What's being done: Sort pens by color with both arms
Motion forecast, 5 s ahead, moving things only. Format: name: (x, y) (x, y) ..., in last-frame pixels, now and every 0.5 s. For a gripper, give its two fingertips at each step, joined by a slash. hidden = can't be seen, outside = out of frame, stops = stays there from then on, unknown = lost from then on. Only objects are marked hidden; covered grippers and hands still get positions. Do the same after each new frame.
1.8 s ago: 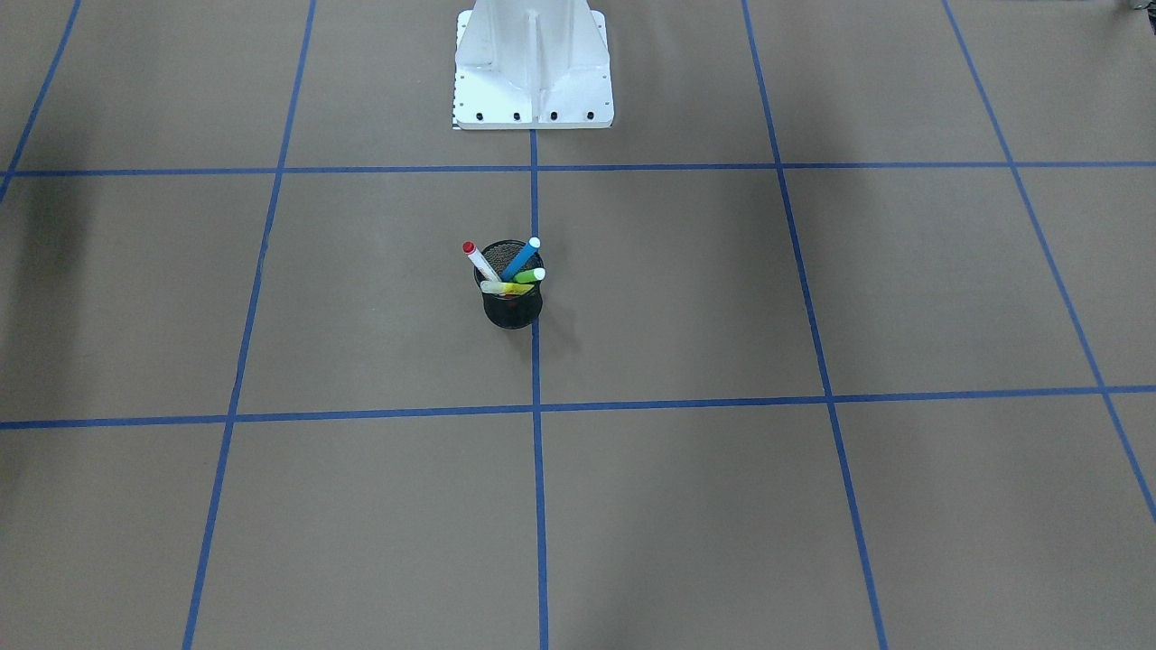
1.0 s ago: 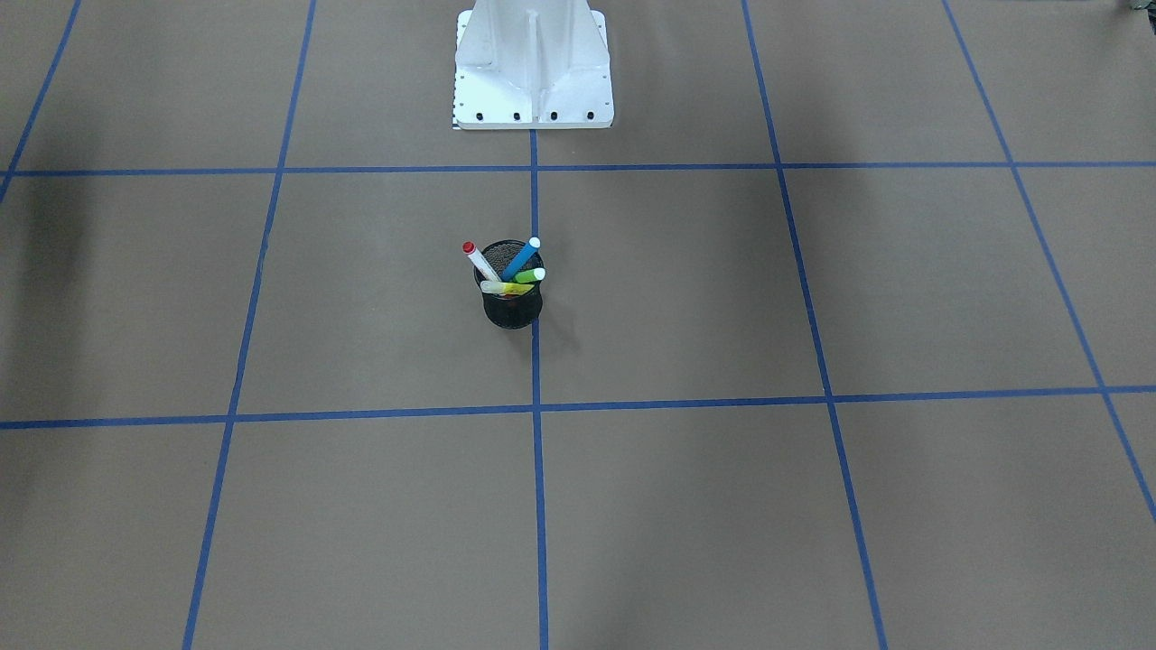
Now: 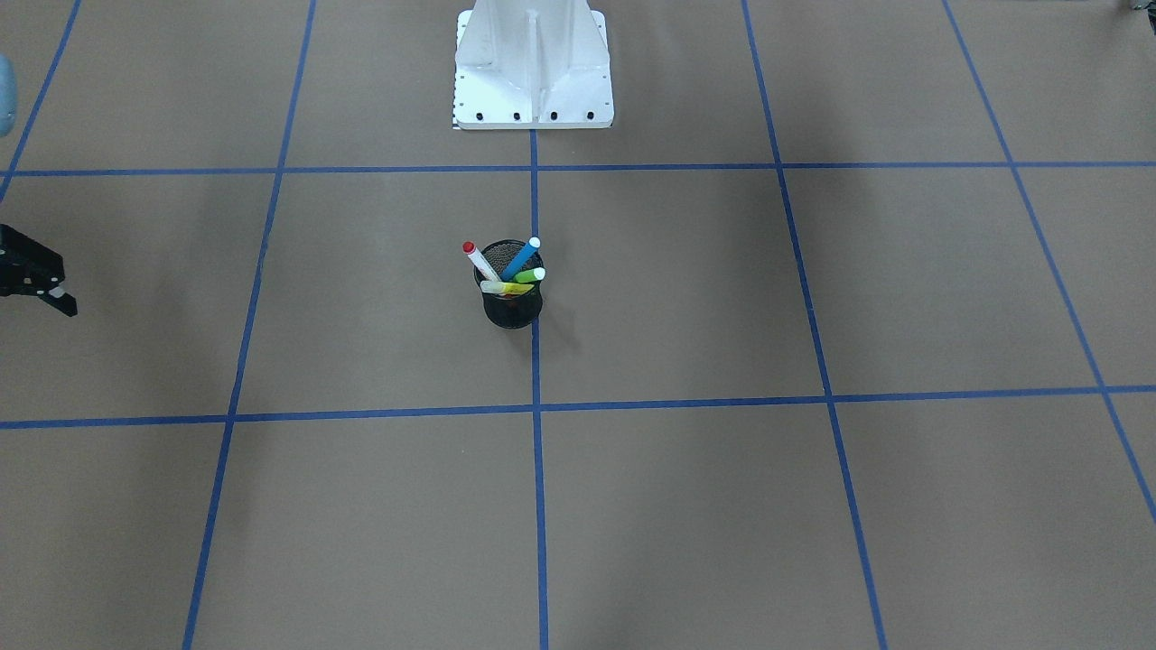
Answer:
robot's right gripper: (72, 311)/outside (233, 244)/(145, 281) (368, 218)/(282, 241) (467, 227)/(381, 238) (536, 233)/(455, 240) (549, 237)/(473, 241) (548, 231)/(480, 234) (560, 225)/(497, 226) (565, 232)/(509, 233) (555, 244)/(505, 245) (549, 244)/(505, 245)

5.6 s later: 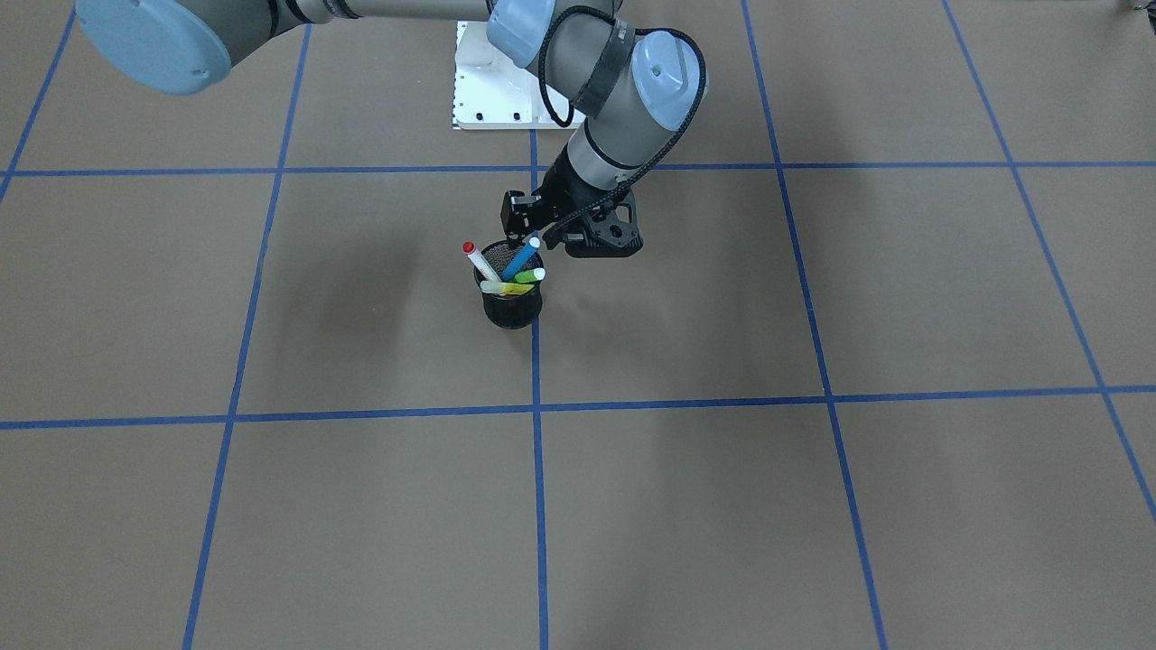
blue pen: (513, 271) (513, 271) (513, 271) (513, 271) (513, 271) (514, 269) (515, 267) (516, 266) (514, 236) (511, 203) (468, 251)
robot's left gripper: outside outside outside outside outside outside outside outside outside outside outside/(1137, 177)
robot's right gripper: (546, 245)/(509, 245) (537, 248)/(507, 248) (536, 247)/(510, 247) (539, 249)/(511, 249) (535, 251)/(514, 251) (531, 251)/(518, 252) (530, 252)/(518, 252) (533, 246)/(521, 246) (533, 213)/(520, 213) (525, 179)/(510, 179) (495, 184)/(478, 184)

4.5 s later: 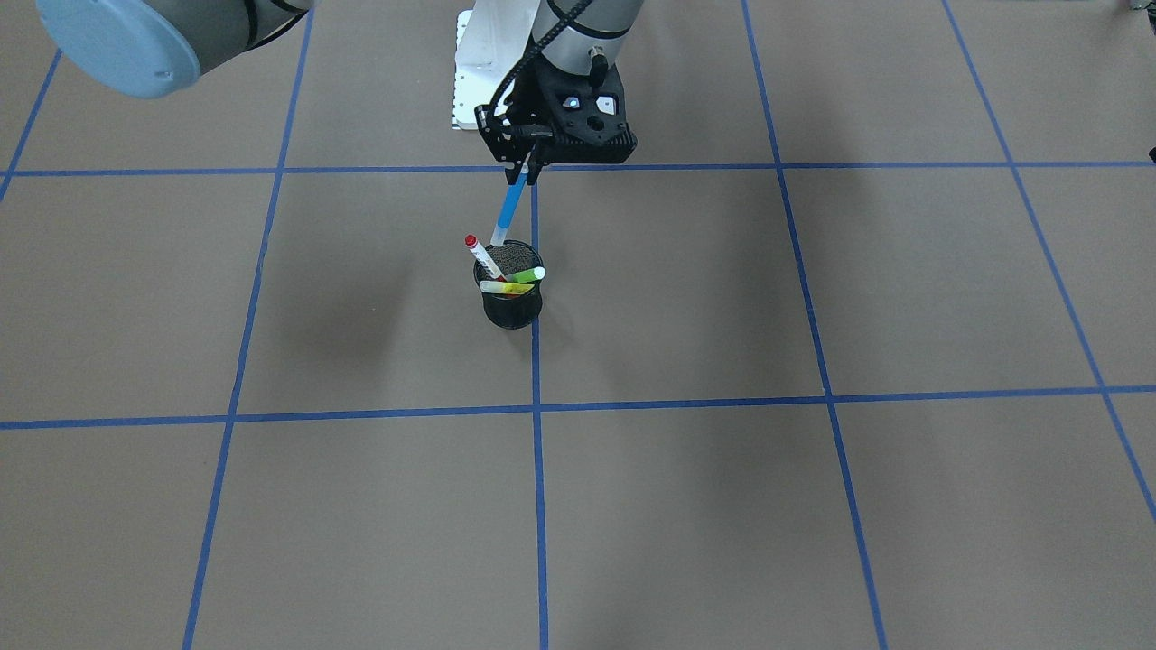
blue pen: (511, 202) (468, 251) (422, 307) (353, 429) (345, 483) (339, 532) (352, 523) (359, 519) (371, 494) stops
robot's left gripper: outside outside/(1136, 177) outside/(1101, 195) (1071, 226)/(1007, 214) (896, 228)/(832, 222) (768, 212)/(696, 214) (741, 221)/(667, 225) (736, 224)/(662, 229) (734, 227)/(661, 232) (723, 235)/(649, 243) (678, 233)/(605, 254)
robot's right gripper: (525, 179)/(510, 179) (494, 184)/(477, 184) (428, 273)/(408, 274) (358, 395)/(338, 397) (345, 469)/(326, 472) (341, 498)/(323, 501) (353, 489)/(337, 492) (360, 485)/(344, 488) (366, 478)/(332, 485) (359, 448)/(281, 466) (266, 444)/(185, 466)

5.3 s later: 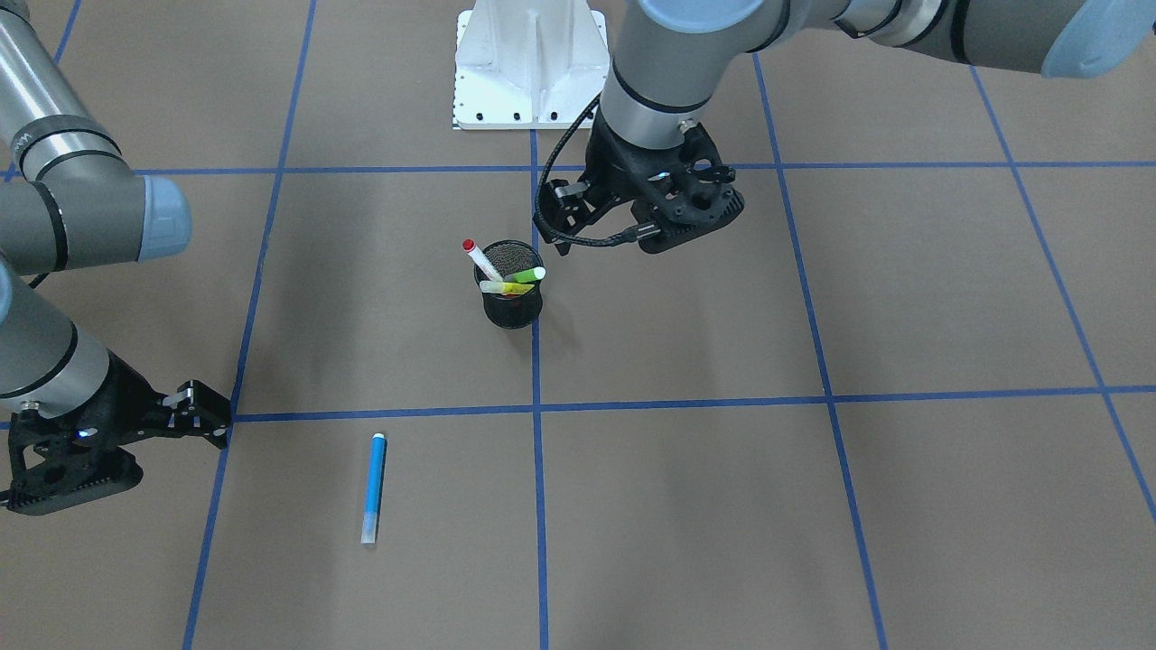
robot's left gripper: (633, 222)/(561, 248) (564, 220)/(496, 255) (528, 234)/(466, 275) (518, 237)/(461, 277) (509, 236)/(455, 269) (501, 243)/(456, 269) (500, 242)/(462, 265) (503, 239)/(469, 260) (504, 242)/(477, 259) (508, 236)/(491, 246) (512, 229)/(495, 240)
robot's right gripper: (222, 442)/(138, 467) (190, 434)/(106, 461) (181, 430)/(97, 456) (181, 430)/(97, 455) (181, 429)/(98, 455) (181, 430)/(97, 455) (182, 429)/(98, 454) stops

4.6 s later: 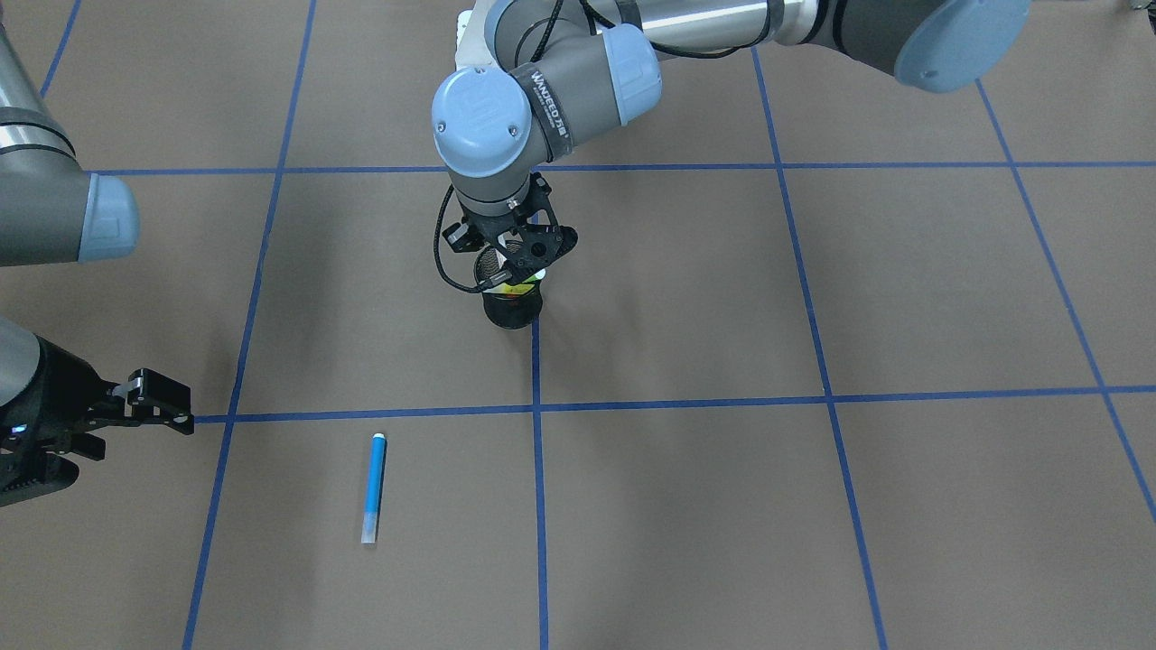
white marker with red cap: (504, 271) (506, 270) (508, 269) (507, 269) (506, 269) (505, 269) (504, 269) (506, 266) (506, 261) (492, 221) (481, 248)
robot's left gripper: (510, 231)/(493, 242) (513, 230)/(495, 241) (516, 231)/(497, 240) (516, 231)/(497, 238) (516, 232)/(497, 238) (516, 228)/(496, 232) (512, 226)/(496, 229) (510, 228)/(497, 230) (507, 211)/(494, 212) (496, 177)/(482, 177) (482, 137)/(468, 136)

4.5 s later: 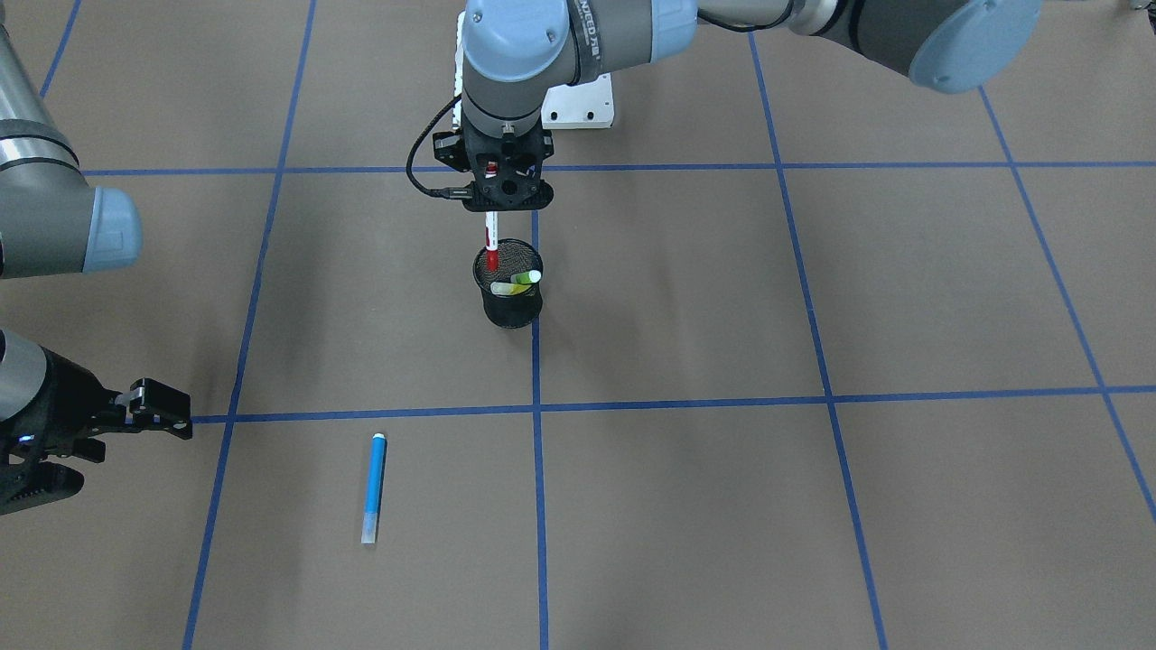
white marker with red cap: (491, 220) (481, 248) (470, 276) (454, 322) (427, 404) (423, 435) (419, 466) stops
robot's left gripper: (496, 176)/(482, 177) (482, 137)/(468, 136) (480, 172)/(465, 170) (467, 273)/(452, 271) (440, 361)/(424, 360) (431, 400)/(416, 399) (431, 417)/(416, 416) (430, 426)/(415, 425) (434, 418)/(389, 414) (427, 397)/(360, 388) (479, 365)/(408, 355)
robot's right gripper: (188, 432)/(106, 454) (183, 430)/(102, 451) (177, 427)/(97, 447) (160, 425)/(80, 442) (132, 427)/(51, 442) (106, 435)/(23, 449) (94, 436)/(11, 450) (94, 436)/(11, 450) (96, 434)/(12, 449) (129, 431)/(47, 441) (225, 411)/(145, 419)

